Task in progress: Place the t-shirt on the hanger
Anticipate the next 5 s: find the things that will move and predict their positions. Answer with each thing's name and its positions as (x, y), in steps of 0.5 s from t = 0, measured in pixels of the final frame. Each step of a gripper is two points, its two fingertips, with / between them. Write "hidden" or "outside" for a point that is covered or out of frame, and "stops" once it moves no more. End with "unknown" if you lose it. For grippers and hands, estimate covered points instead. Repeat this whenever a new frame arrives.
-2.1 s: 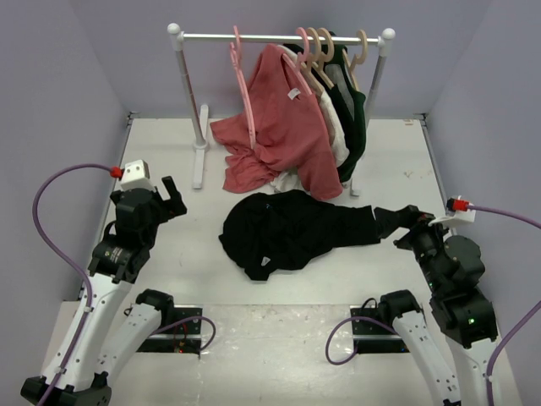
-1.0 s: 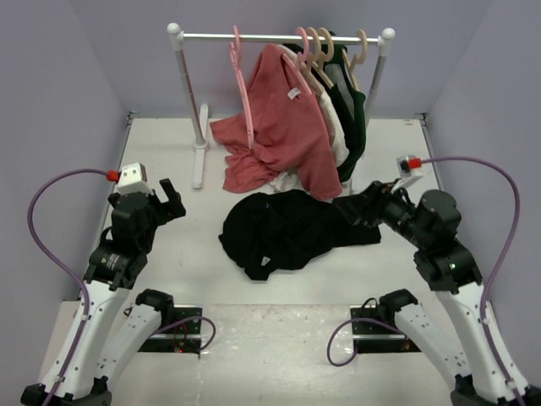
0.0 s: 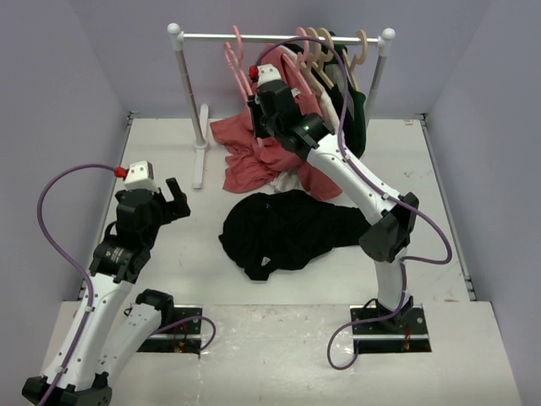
pink plastic hanger: (243, 85) (247, 79) (258, 80) (309, 120) (347, 147) (341, 160) (313, 185) (312, 199) (311, 207) stops
robot's left gripper: (152, 203)/(184, 196) (153, 203)/(185, 196) (153, 203)/(185, 196) (169, 201)/(200, 197) (245, 257)/(267, 267) (245, 263)/(246, 263) (220, 224)/(221, 224) (217, 234)/(236, 236) (225, 240)/(239, 243) (219, 226)/(233, 228) (233, 239)/(239, 241)
robot's right gripper: (254, 124)/(261, 122) (259, 126)/(260, 126) (276, 121)/(278, 121) (329, 172)/(331, 172) (377, 197)/(378, 197) (376, 204)/(378, 204) (354, 227)/(355, 226) (357, 237)/(358, 237) stops

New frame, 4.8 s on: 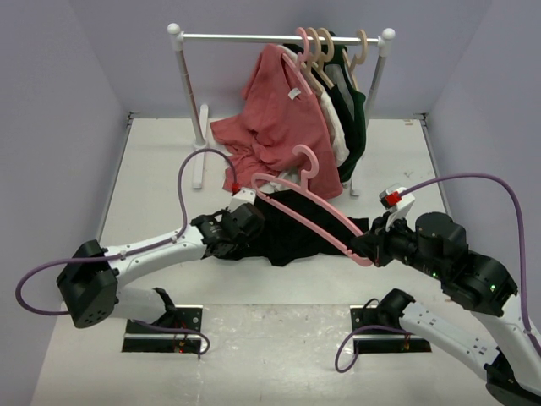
pink plastic hanger: (310, 209) (310, 210) (310, 211) (308, 219) (303, 231) (302, 229) (300, 228) (277, 217) (250, 219) (248, 212) (255, 205)
black t-shirt: (284, 227) (284, 227) (283, 227) (281, 226) (279, 225) (278, 225) (278, 224) (265, 222) (228, 222) (213, 216) (210, 218)
robot's left gripper: (232, 234)/(238, 235) (230, 239)/(236, 241) (230, 238)/(230, 238) (228, 218)/(228, 218) (228, 207)/(228, 207) (232, 200)/(232, 200) (233, 198)/(233, 198) (236, 189)/(236, 189) (220, 172)/(220, 172) (261, 170)/(261, 170) (271, 163)/(271, 163)
robot's right gripper: (353, 239)/(354, 238) (353, 240)/(354, 239) (353, 240)/(354, 239) (355, 248)/(356, 247) (352, 257)/(353, 256) (355, 258)/(356, 256) (352, 255)/(353, 254) (318, 241)/(319, 240) (297, 247)/(297, 245) (285, 247)/(285, 246) (300, 242)/(300, 240)

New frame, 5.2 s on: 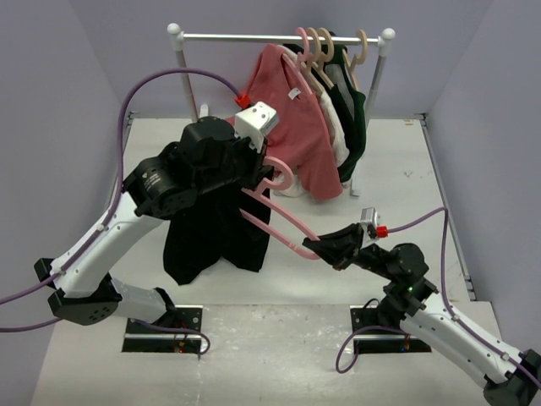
pink plastic hanger: (262, 203) (262, 202) (258, 194) (259, 192) (256, 192) (254, 191) (250, 192) (249, 194) (255, 198) (260, 202) (259, 191)
robot's left gripper: (272, 165)/(272, 165) (241, 136)/(270, 150) (229, 172)/(247, 180) (231, 184)/(247, 190) (226, 181)/(238, 185) (219, 185)/(229, 187) (230, 185)/(230, 185) (248, 181)/(248, 181) (222, 156)/(222, 156) (220, 162)/(220, 162) (238, 177)/(238, 178)
robot's right gripper: (303, 241)/(304, 240) (305, 240)/(305, 239) (305, 227)/(305, 226) (307, 221)/(307, 220) (304, 218)/(304, 218) (307, 216)/(308, 215) (304, 216)/(305, 215) (299, 204)/(300, 204) (315, 202)/(316, 202) (320, 218)/(320, 217) (318, 208)/(319, 207)

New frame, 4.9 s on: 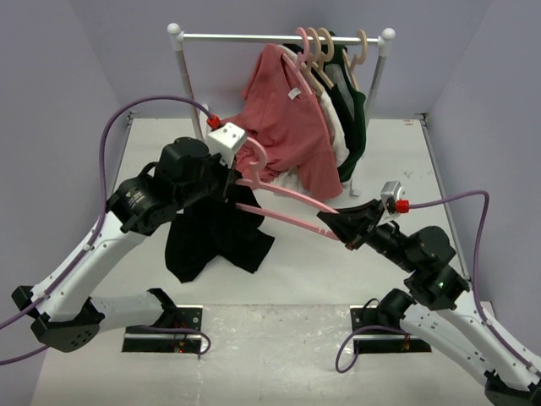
pink plastic hanger: (260, 192) (256, 186) (271, 179) (279, 172) (288, 169) (281, 175) (274, 180) (270, 183) (268, 186) (265, 188) (261, 188)
black t-shirt: (215, 222) (216, 222) (218, 217) (222, 209) (224, 206) (221, 210) (218, 213) (217, 215) (216, 218) stops
robot's left gripper: (235, 177)/(236, 177) (244, 187)/(244, 187) (255, 189)/(255, 190) (199, 159)/(233, 175) (211, 196)/(240, 204) (204, 186)/(231, 190) (199, 175)/(232, 182) (202, 155)/(234, 172) (246, 179)/(252, 187) (248, 180)/(250, 184) (261, 190)/(262, 195)
robot's right gripper: (319, 212)/(320, 210) (309, 212)/(310, 211) (319, 208)/(319, 207) (330, 207)/(331, 206) (337, 207)/(338, 206) (334, 211)/(334, 210) (330, 214)/(330, 213) (326, 218)/(327, 217) (324, 219)/(325, 218) (324, 221)/(324, 219) (316, 218)/(317, 216)

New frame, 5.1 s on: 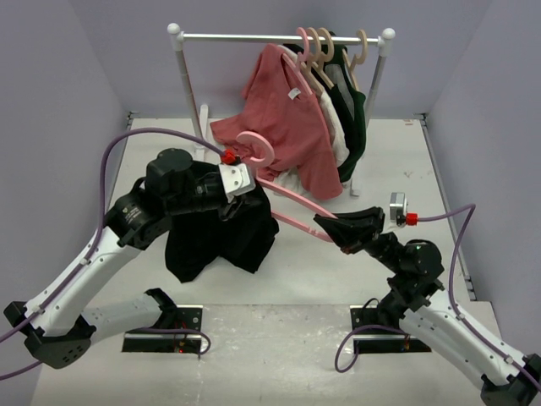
pink plastic hanger: (260, 188) (260, 193) (261, 196) (256, 204) (254, 212) (249, 200) (241, 193) (241, 195) (238, 199) (241, 210) (252, 204)
black t-shirt: (218, 220) (217, 222) (216, 224) (216, 229) (214, 237) (214, 241) (213, 241) (214, 241) (216, 242) (236, 232) (257, 226)
robot's left gripper: (260, 188)/(264, 201) (219, 150)/(242, 181) (217, 154)/(237, 189) (245, 183)/(249, 200) (241, 208)/(241, 210) (225, 199)/(226, 201) (228, 207)/(229, 209) (229, 206)/(230, 208) (226, 211)/(227, 213) (230, 219)/(231, 221) (240, 212)/(241, 214)
robot's right gripper: (315, 216)/(316, 215) (318, 219)/(319, 217) (320, 222)/(321, 221) (319, 227)/(319, 226) (319, 229)/(321, 223) (354, 205)/(371, 198) (271, 233)/(282, 230) (244, 246)/(250, 245) (249, 229)/(250, 229) (301, 187)/(301, 188) (343, 166)/(344, 166)

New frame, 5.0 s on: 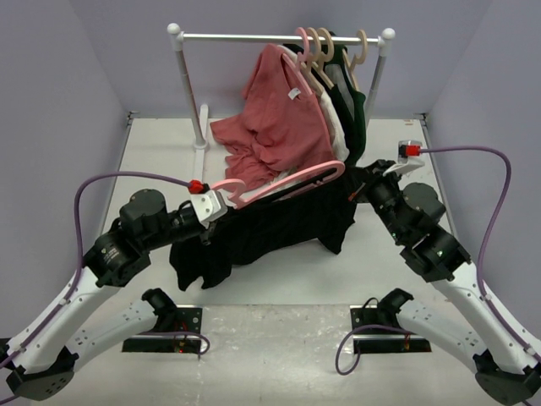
pink plastic hanger: (253, 204) (261, 202) (285, 182) (301, 196) (305, 227) (316, 234) (344, 226) (365, 226) (360, 230) (349, 228) (344, 228)
black t-shirt: (259, 226) (268, 219) (265, 216) (301, 230) (302, 252) (308, 257) (313, 242) (326, 236) (322, 241) (316, 238) (308, 233)
robot's left gripper: (240, 211)/(241, 213) (247, 214)/(248, 216) (280, 184)/(281, 186) (292, 198)/(292, 200) (297, 229)/(296, 231) (303, 224)/(300, 237) (231, 156)/(258, 181) (247, 183)/(269, 204) (270, 187)/(270, 188) (241, 161)/(242, 161) (223, 136)/(242, 147)
robot's right gripper: (344, 165)/(345, 165) (342, 148)/(342, 147) (299, 171)/(299, 170) (324, 188)/(334, 179) (322, 218)/(336, 198) (304, 201)/(305, 199) (353, 187)/(354, 186) (385, 186)/(387, 185) (373, 189)/(375, 187) (355, 188)/(356, 187) (361, 188)/(362, 186)

